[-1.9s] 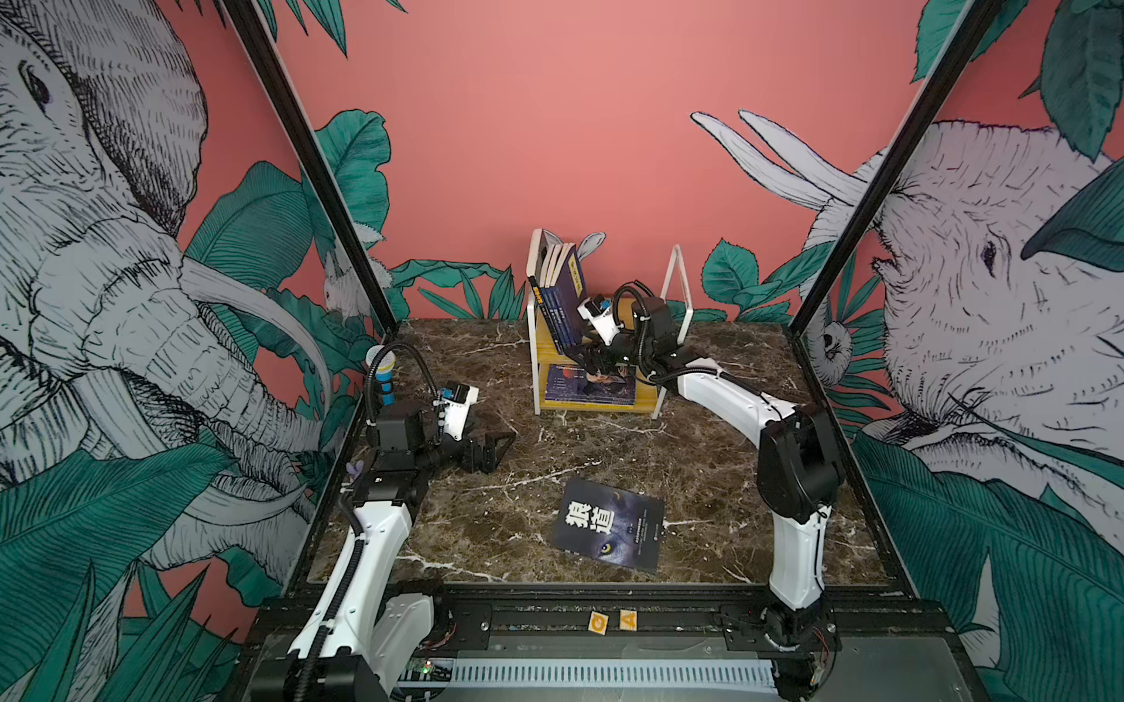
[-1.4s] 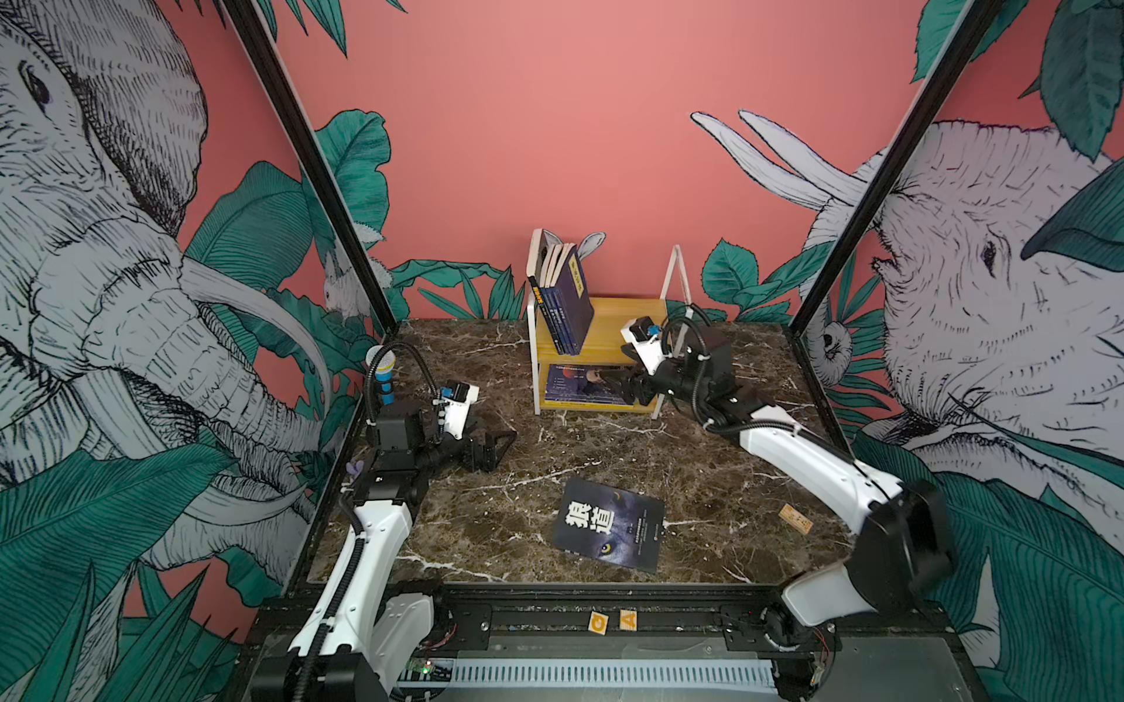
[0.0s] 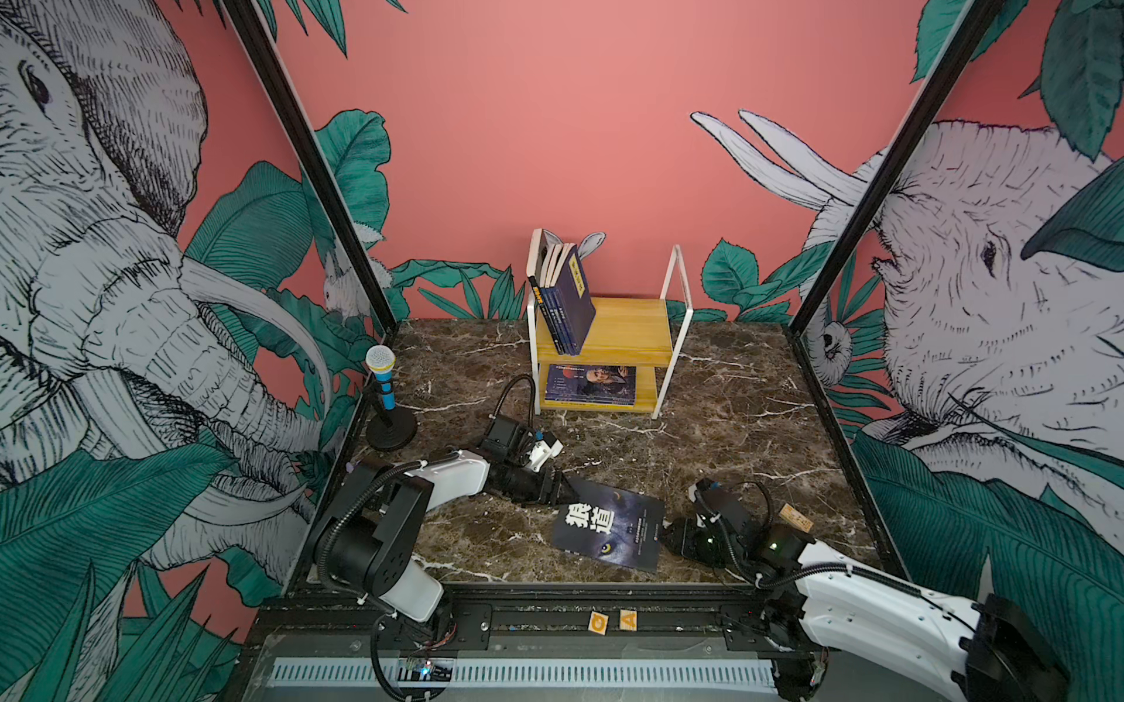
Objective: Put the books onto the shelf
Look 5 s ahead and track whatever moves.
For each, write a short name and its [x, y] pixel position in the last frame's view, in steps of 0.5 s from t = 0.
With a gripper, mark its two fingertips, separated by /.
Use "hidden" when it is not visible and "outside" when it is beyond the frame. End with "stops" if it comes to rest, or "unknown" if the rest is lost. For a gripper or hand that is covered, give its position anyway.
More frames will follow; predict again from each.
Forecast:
dark book with wolf cover: [608, 523] [602, 514] [599, 511] [586, 489] [584, 486] [583, 484] [582, 483] [579, 482] [587, 458] [604, 410] [604, 371]
robot's left gripper: [559, 502]/[579, 501] [569, 494]/[584, 492] [573, 486]/[576, 485] [559, 465]/[560, 465] [558, 464]/[559, 463] [558, 463]/[559, 462] [551, 463]/[563, 459] [498, 426]/[520, 425] [466, 421]/[497, 422] [451, 423]/[488, 426] [445, 416]/[486, 429]
robot's right gripper: [662, 536]/[678, 543] [640, 524]/[652, 530] [636, 515]/[651, 521] [633, 502]/[656, 498] [597, 533]/[616, 504] [582, 522]/[599, 494] [588, 505]/[589, 503] [591, 504]/[593, 501] [594, 485]/[598, 482] [614, 443]/[618, 441] [614, 392]/[618, 391]

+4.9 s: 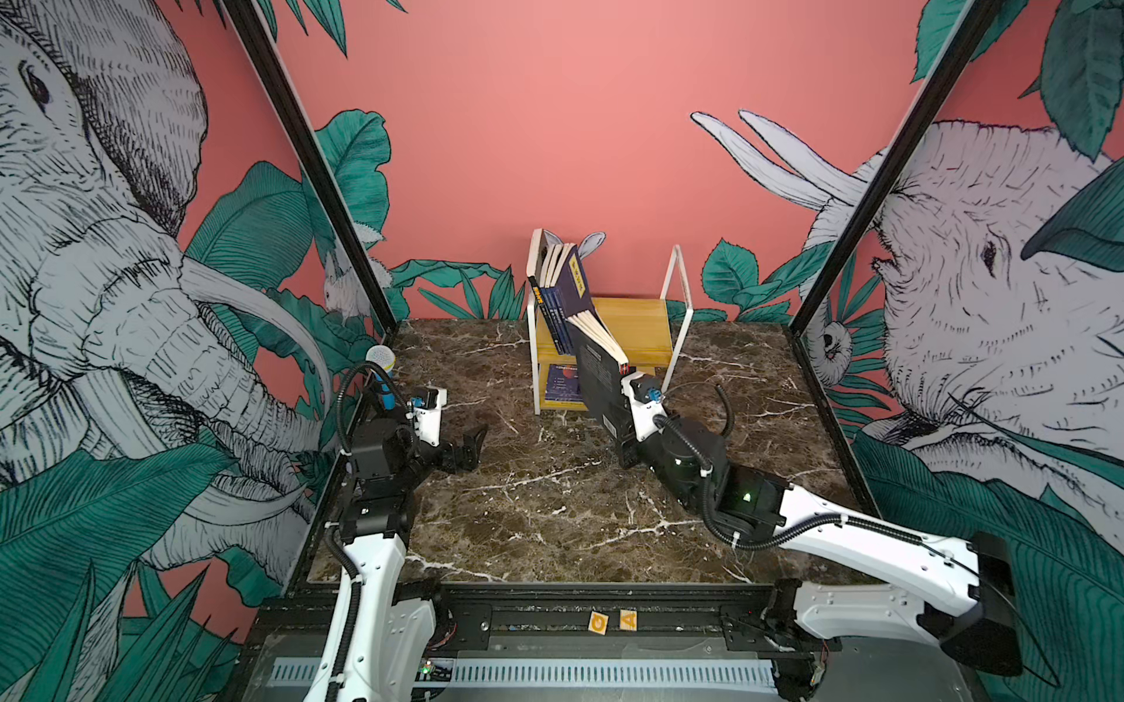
dark book with wolf cover: [602, 377] [613, 332] [623, 286] [610, 287] [598, 289] [583, 290] stops
robot's right gripper: [612, 403]/[616, 401] [631, 330]/[636, 329] [619, 312]/[624, 312] [606, 309]/[610, 309] [590, 314]/[594, 315] [580, 313]/[584, 313] [576, 313]/[581, 312] [565, 321]/[582, 317] [564, 349]/[590, 340] [591, 352]/[613, 345] [614, 315]/[621, 313]

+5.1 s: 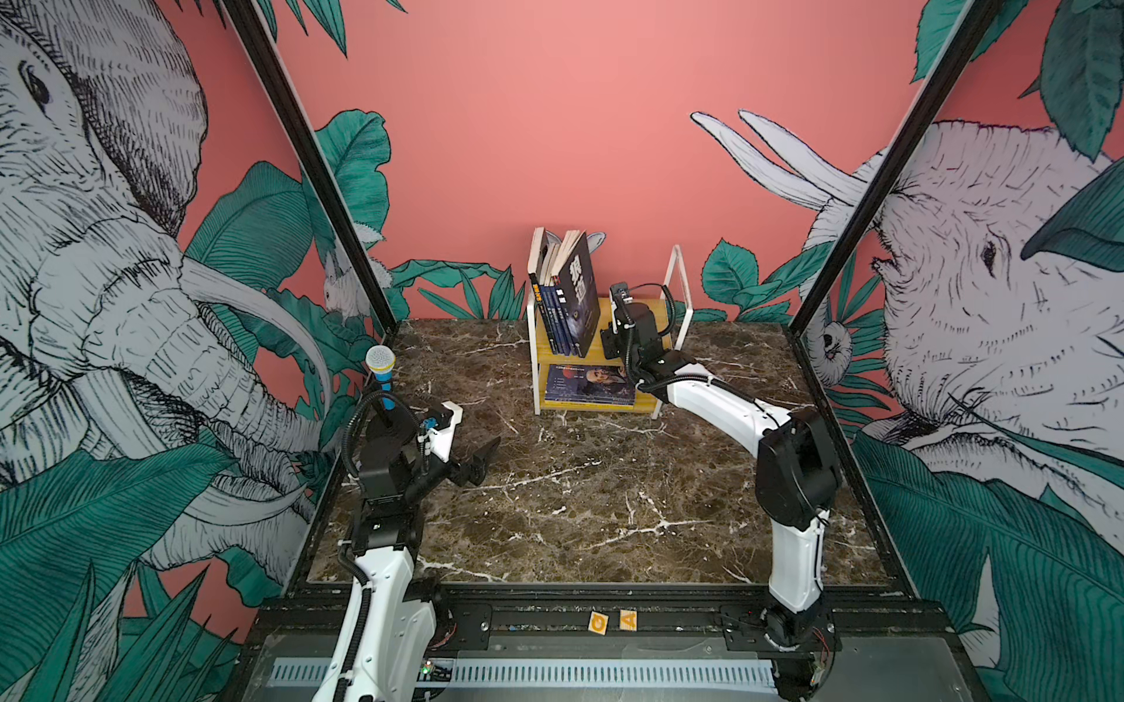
robot's left gripper: [463, 416]/[499, 439] [464, 416]/[501, 440] [464, 416]/[501, 440] [466, 416]/[502, 440] [466, 417]/[503, 440] [465, 422]/[502, 444] [452, 430]/[491, 445] [445, 427]/[484, 439] [451, 422]/[487, 435] [462, 409]/[498, 423] [449, 411]/[489, 419]
robot's right gripper: [613, 321]/[619, 320] [599, 315]/[604, 314] [594, 311]/[599, 310] [592, 311]/[601, 310] [597, 301]/[619, 295] [646, 336]/[690, 326] [684, 401]/[735, 389] [711, 422]/[757, 414] [724, 429]/[768, 427] [729, 426]/[773, 430] [738, 418]/[781, 425]

